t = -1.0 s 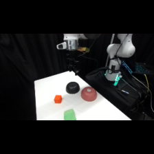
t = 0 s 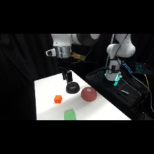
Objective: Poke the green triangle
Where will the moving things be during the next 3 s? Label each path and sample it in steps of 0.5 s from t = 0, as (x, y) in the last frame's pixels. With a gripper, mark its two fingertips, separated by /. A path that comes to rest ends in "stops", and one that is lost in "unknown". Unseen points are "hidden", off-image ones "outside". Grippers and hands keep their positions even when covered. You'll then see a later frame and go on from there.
black robot gripper: (64, 79)/(69, 84) (66, 91)/(69, 94) (67, 103)/(69, 105) (69, 113)/(70, 114) (69, 114)/(69, 115) (67, 109)/(67, 111) (64, 96)/(68, 102)

